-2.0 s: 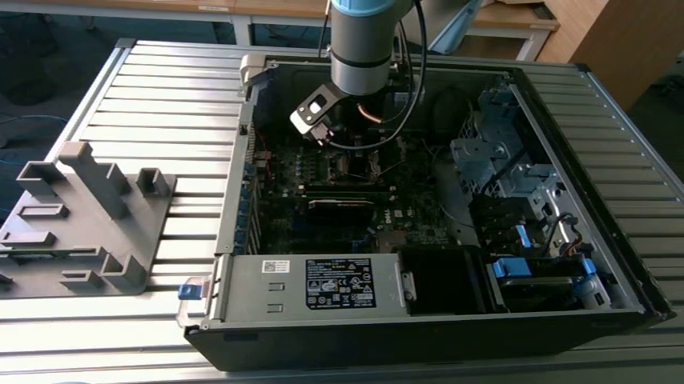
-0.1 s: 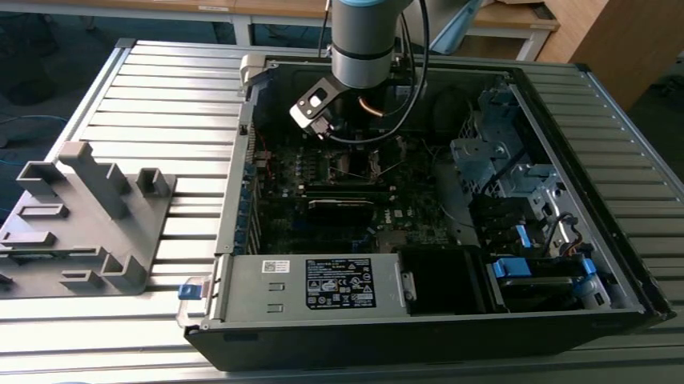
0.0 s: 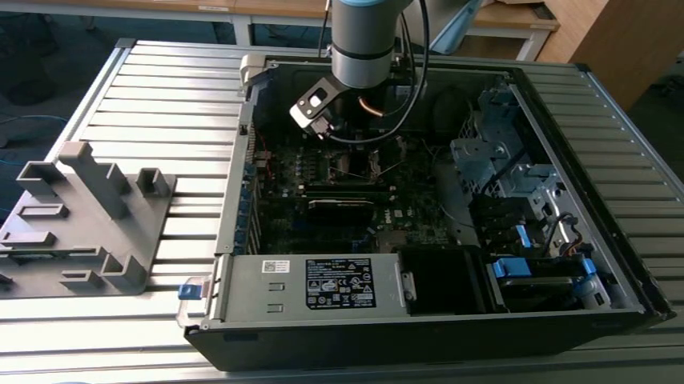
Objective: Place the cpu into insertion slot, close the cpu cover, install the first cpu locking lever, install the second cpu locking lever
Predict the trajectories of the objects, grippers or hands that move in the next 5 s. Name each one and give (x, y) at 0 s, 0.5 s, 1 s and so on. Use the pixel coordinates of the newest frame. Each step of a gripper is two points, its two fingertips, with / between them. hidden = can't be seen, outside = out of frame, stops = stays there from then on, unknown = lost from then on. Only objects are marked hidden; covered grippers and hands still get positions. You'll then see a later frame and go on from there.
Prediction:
gripper: (358, 174)/(356, 150) (358, 174)/(356, 150) (358, 170)/(356, 154) (357, 166)/(357, 159) (357, 162)/(357, 162) stops

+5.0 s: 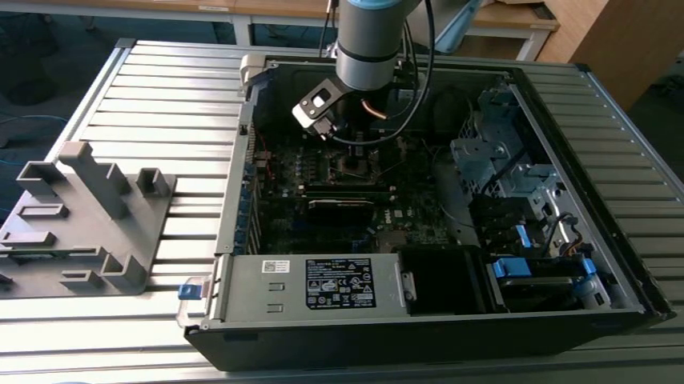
gripper: (355, 165)/(355, 165) (355, 165)/(355, 165) (355, 164)/(355, 164) (356, 161)/(356, 161) (356, 158)/(356, 158) (356, 158)/(356, 158) (356, 157)/(356, 157) (356, 156)/(356, 156) (356, 156)/(356, 156) (357, 154)/(356, 154) (357, 150)/(357, 150)

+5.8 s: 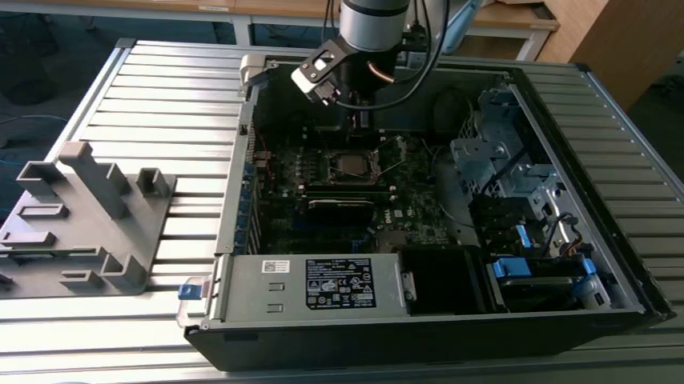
gripper: (358, 143)/(358, 143) (358, 143)/(358, 142) (358, 142)/(358, 142) (358, 140)/(358, 140) (358, 140)/(358, 140) (359, 140)/(359, 140) (364, 140)/(364, 140) (372, 140)/(372, 140) (379, 140)/(379, 139) stops

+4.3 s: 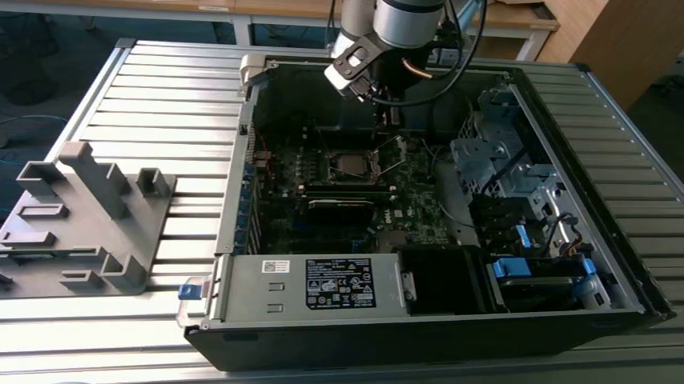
gripper: (382, 140)/(382, 139) (382, 140)/(382, 139) (385, 140)/(385, 139) (391, 139)/(391, 139) (398, 139)/(398, 139) (406, 139)/(406, 139) (412, 139)/(412, 139) (417, 139)/(417, 139) stops

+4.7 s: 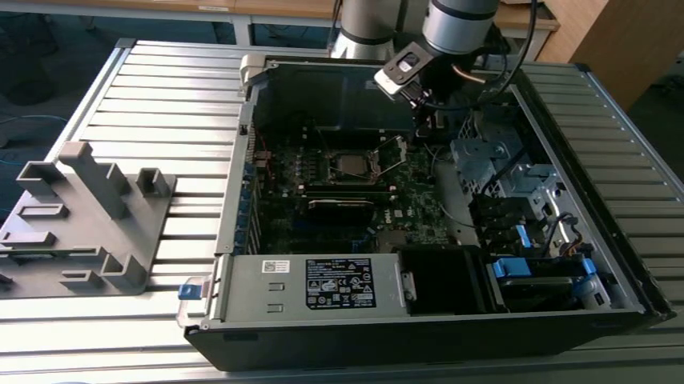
metal CPU cover frame: (389, 156) (389, 156) (389, 156) (388, 155) (387, 155) (386, 154) (384, 153) (378, 151) (362, 160) (352, 165) (352, 165)
gripper: (417, 141)/(417, 140) (417, 143)/(417, 142) (416, 145)/(416, 145) (416, 147)/(416, 147) (416, 147)/(416, 147) (413, 147)/(413, 147) (403, 147)/(403, 147) (393, 147)/(393, 147) (384, 148)/(384, 147) stops

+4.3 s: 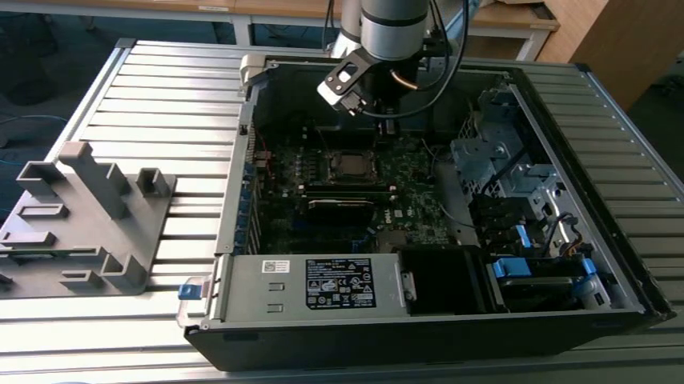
gripper: (383, 148)/(383, 147) (383, 148)/(383, 147) (380, 148)/(380, 148) (379, 148)/(379, 148) (378, 149)/(378, 148) (375, 149)/(375, 149) (375, 149)/(375, 149) (372, 149)/(372, 149) (372, 149)/(372, 149) (366, 150)/(366, 150) (364, 153)/(364, 153)

